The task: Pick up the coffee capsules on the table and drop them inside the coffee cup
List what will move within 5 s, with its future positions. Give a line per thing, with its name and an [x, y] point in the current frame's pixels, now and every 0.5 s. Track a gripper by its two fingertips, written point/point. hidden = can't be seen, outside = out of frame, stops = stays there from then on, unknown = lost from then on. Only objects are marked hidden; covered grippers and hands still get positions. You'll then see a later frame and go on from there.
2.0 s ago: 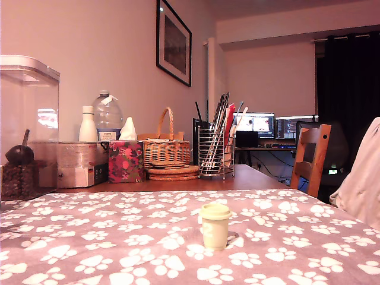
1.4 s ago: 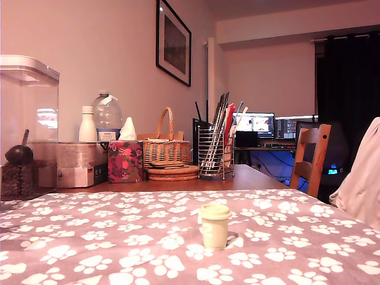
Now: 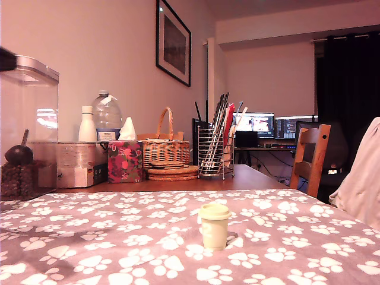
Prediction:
gripper: [34, 69]/[34, 69] [81, 131]/[81, 131] [93, 167]/[105, 161] [110, 179]/[132, 175] [133, 197]/[158, 196] [165, 214]/[193, 215] [180, 224]/[211, 228] [202, 227]/[236, 234] [207, 236]/[239, 244] [211, 239]/[230, 244] [214, 239]/[226, 243]

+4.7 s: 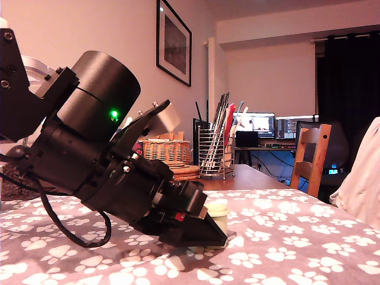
pale green coffee capsule: [214, 226] [213, 216] [212, 203] [203, 173] [161, 147] [124, 143] [87, 139] hidden hidden hidden hidden
gripper: [214, 239]/[226, 243] [214, 239]/[226, 243] [211, 210]/[223, 212] [201, 165]/[213, 165] [157, 157]/[169, 156] [123, 149]/[134, 148] [87, 154]/[98, 153] [36, 137]/[48, 135] outside outside outside

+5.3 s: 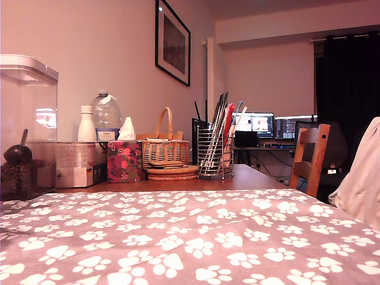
gripper: outside outside outside outside outside outside outside outside [6, 103]/[6, 102] [44, 108]/[44, 108] [81, 95]/[81, 95]

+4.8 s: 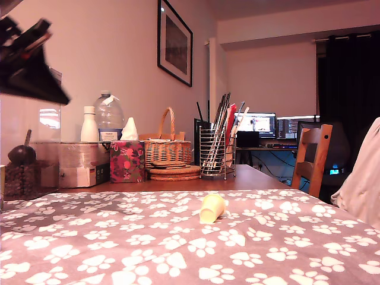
gripper: [67, 101]/[67, 101] [84, 106]/[84, 106] [84, 113]/[84, 113] [95, 104]/[95, 104] [91, 106]/[103, 96] [111, 130]/[138, 117] [124, 153]/[155, 146] [131, 187]/[164, 182] [165, 188]/[200, 184] [185, 191]/[219, 188] [198, 198]/[232, 197]

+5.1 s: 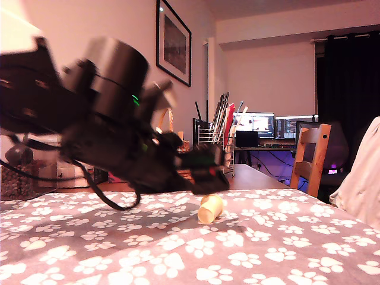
yellow coffee capsule: [211, 208] [210, 208] [209, 208] [208, 208] [206, 197] [203, 179] [200, 161] [171, 155] [116, 143] [81, 134] hidden
gripper: [197, 205]/[232, 203] [180, 209]/[214, 205] [190, 215]/[223, 211] [205, 213]/[218, 211] [210, 213]/[223, 212] [206, 188]/[218, 187] [199, 162]/[211, 160] [147, 154]/[159, 152] [98, 146]/[110, 144] [63, 128]/[76, 126] [22, 120]/[36, 119]

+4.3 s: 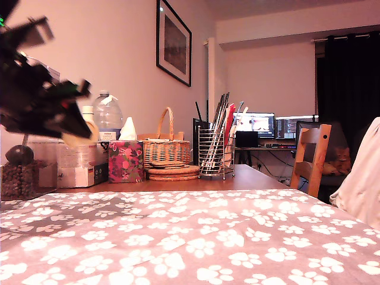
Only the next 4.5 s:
gripper: [76, 137]/[89, 135] [38, 126]/[52, 125] outside/[8, 119] outside outside outside outside outside outside outside

